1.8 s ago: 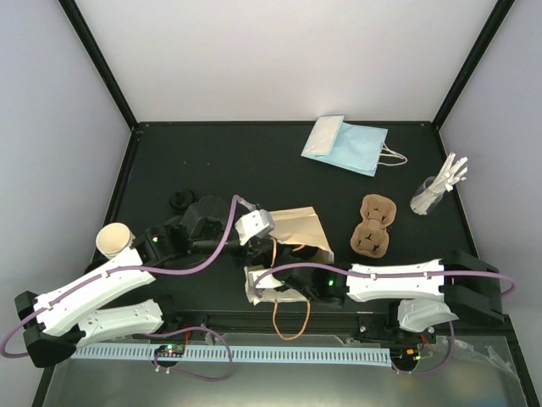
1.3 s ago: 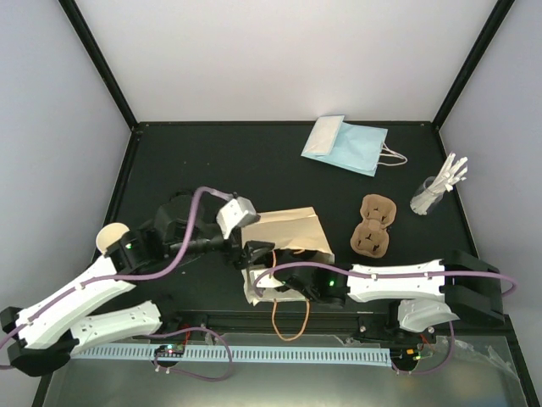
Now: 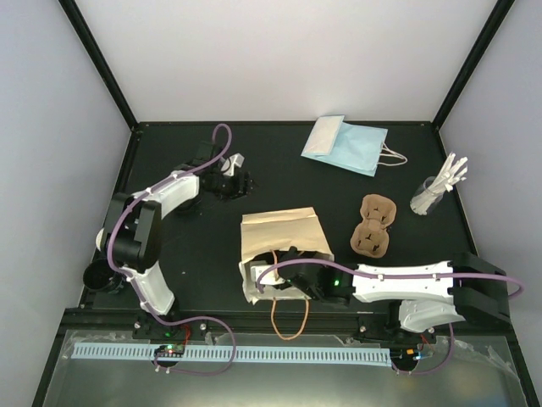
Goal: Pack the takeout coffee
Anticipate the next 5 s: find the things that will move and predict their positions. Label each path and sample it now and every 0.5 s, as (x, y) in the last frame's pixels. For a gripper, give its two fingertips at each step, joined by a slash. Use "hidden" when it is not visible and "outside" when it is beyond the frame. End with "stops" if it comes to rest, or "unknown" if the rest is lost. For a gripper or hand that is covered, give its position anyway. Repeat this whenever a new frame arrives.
brown paper bag: (285, 253) (285, 254) (286, 257) (284, 258) (282, 259) (279, 258) (277, 257) stops
left gripper: (256, 181)/(253, 190) (263, 197)/(260, 205) (266, 213)/(263, 220) stops
right gripper: (271, 249)/(280, 242) (268, 249)/(277, 242) (266, 250)/(274, 243) (262, 251)/(270, 245) (258, 252)/(266, 245) (256, 252)/(263, 245) (253, 251)/(260, 244) stops

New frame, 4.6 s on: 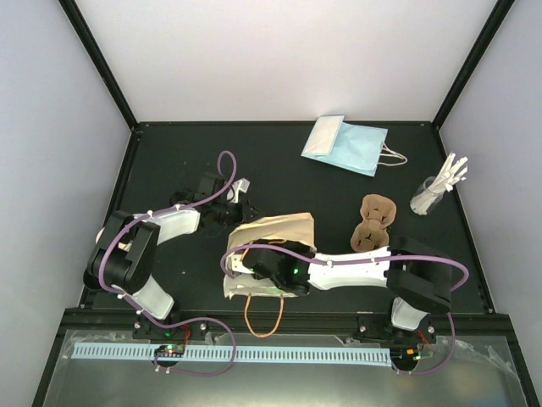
brown paper bag: (269, 255) (274, 258) (279, 257) (279, 255) (276, 251) (274, 246) (272, 240) (271, 240) (272, 242) (291, 228) (298, 237)
coffee cup with black lid: hidden hidden hidden (257, 263) (256, 260) (254, 255) (252, 250) (251, 246) (251, 239) hidden hidden
left gripper: (261, 215)/(257, 222) (265, 217)/(261, 223) (266, 221)/(262, 227) (260, 223)/(257, 230) (249, 218)/(245, 226) (237, 211)/(232, 221) (226, 204)/(220, 216) (232, 208)/(226, 219) (244, 210)/(238, 222) (246, 206)/(240, 215) (253, 204)/(249, 217)
right gripper: (248, 252)/(255, 245) (254, 252)/(260, 244) (261, 257)/(265, 249) (268, 265)/(270, 256) (271, 265)/(272, 256) (270, 260)/(271, 251) (269, 255)/(270, 246) (268, 249)/(270, 241) (267, 240)/(270, 232) (264, 221)/(270, 212) (259, 221)/(265, 212)

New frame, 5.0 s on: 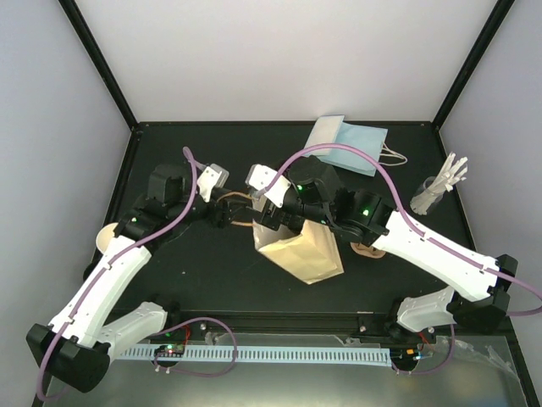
brown paper bag: (298, 237) (300, 234) (301, 230) (302, 227) (303, 226) (304, 225) (302, 222) (286, 208) (270, 193) (267, 188) (266, 188)
coffee cup with black lid: hidden hidden hidden hidden hidden hidden (299, 217) (286, 203) (273, 189) (271, 185) (270, 184)
left gripper: (253, 204)/(250, 217) (251, 208)/(248, 222) (248, 211)/(247, 227) (248, 213)/(248, 230) (261, 211)/(260, 228) (275, 209)/(272, 226) (284, 204)/(281, 221) (270, 188)/(267, 203) (257, 172)/(254, 186) (247, 171)/(243, 185) (234, 179)/(229, 194)
right gripper: (258, 221)/(264, 212) (258, 220)/(260, 210) (258, 218)/(256, 209) (263, 217)/(259, 207) (297, 219)/(296, 204) (330, 221)/(332, 202) (357, 223)/(362, 200) (349, 226)/(353, 205) (341, 230)/(345, 210) (338, 227)/(343, 208) (339, 225)/(343, 205)

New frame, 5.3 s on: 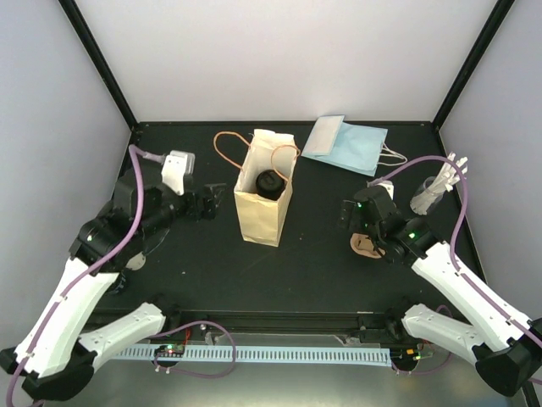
left gripper: (226, 185)/(219, 200) (214, 212)/(209, 227) (217, 217)/(212, 232) (223, 221)/(216, 236) (228, 226)/(219, 239) stops
right gripper: (340, 223)/(344, 203) (341, 218)/(346, 196) (363, 207)/(369, 188) (419, 188)/(425, 177) (425, 176)/(432, 167) (427, 172)/(435, 164) (428, 171)/(435, 162) (429, 165)/(437, 157) (430, 163)/(441, 156) (432, 161)/(446, 157) (438, 157)/(447, 154)

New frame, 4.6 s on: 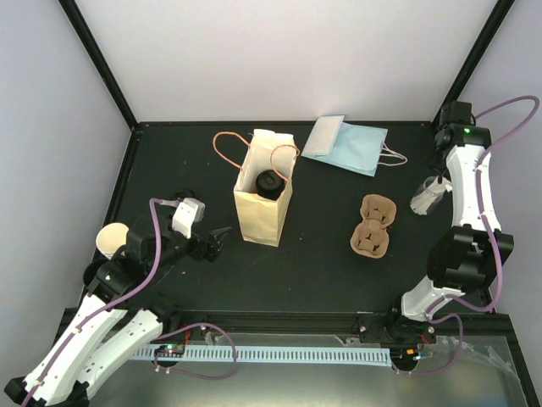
white wrapped straw: (437, 181) (438, 180) (443, 168) (379, 161) (353, 141) (321, 142) (298, 154) (276, 162) (278, 179) (275, 191) (274, 193)
right gripper: (432, 160)/(446, 157) (440, 155)/(447, 153) (444, 142)/(448, 139) (409, 140)/(410, 135) (384, 114)/(384, 109) (345, 110)/(346, 106) (314, 123)/(315, 118) (288, 129)/(289, 125) (270, 133)/(270, 127) (285, 135)/(284, 128) (316, 143)/(316, 133)

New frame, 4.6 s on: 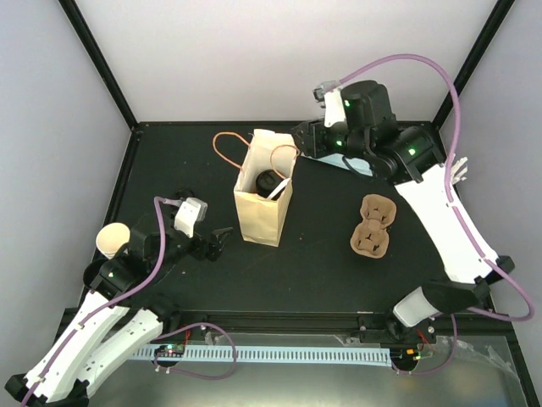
white wrapped straw: (440, 184) (440, 184) (440, 184) (440, 184) (440, 184) (440, 184) (440, 184) (440, 184) (438, 185) (436, 185) (423, 168)
right gripper: (292, 136)/(291, 128) (325, 146)/(326, 135) (358, 156)/(360, 143) (391, 164)/(395, 150) (422, 170)/(430, 158) (433, 173)/(442, 163) (437, 175)/(447, 166) (440, 174)/(447, 168) (440, 170)/(446, 165) (440, 166)/(444, 163) (435, 158)/(438, 154)

